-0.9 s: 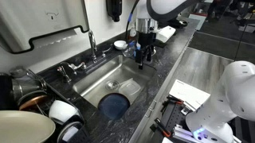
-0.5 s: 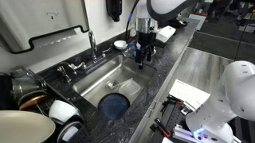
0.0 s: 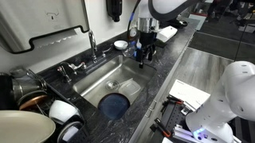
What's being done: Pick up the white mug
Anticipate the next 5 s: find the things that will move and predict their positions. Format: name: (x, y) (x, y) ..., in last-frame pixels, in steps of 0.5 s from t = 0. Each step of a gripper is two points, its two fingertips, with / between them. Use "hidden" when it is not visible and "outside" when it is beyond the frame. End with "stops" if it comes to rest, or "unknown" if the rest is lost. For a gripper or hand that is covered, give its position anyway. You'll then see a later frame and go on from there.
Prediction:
gripper: (149, 60)/(141, 67) (161, 56)/(152, 59) (168, 51)/(160, 55) (170, 50)/(162, 54) (166, 45)/(159, 49) (161, 47)/(154, 51) (160, 50)/(153, 53) (158, 53)/(153, 55) (156, 52)/(154, 53) (155, 52)/(154, 52) (154, 53)/(153, 54)

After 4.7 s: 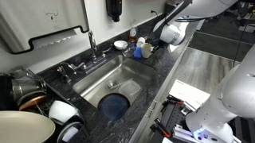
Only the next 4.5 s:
white mug: (147, 51) (150, 53) (153, 55) (156, 57) (158, 59) (160, 61) stops
gripper: (154, 51)/(153, 52) (154, 55)/(153, 55) (159, 60)/(158, 60) (163, 60)/(161, 60) (165, 58)/(164, 58) (165, 57)/(163, 57) (163, 56)/(161, 57) (157, 57)/(155, 57) (154, 55)/(152, 56) (157, 58)/(153, 60)

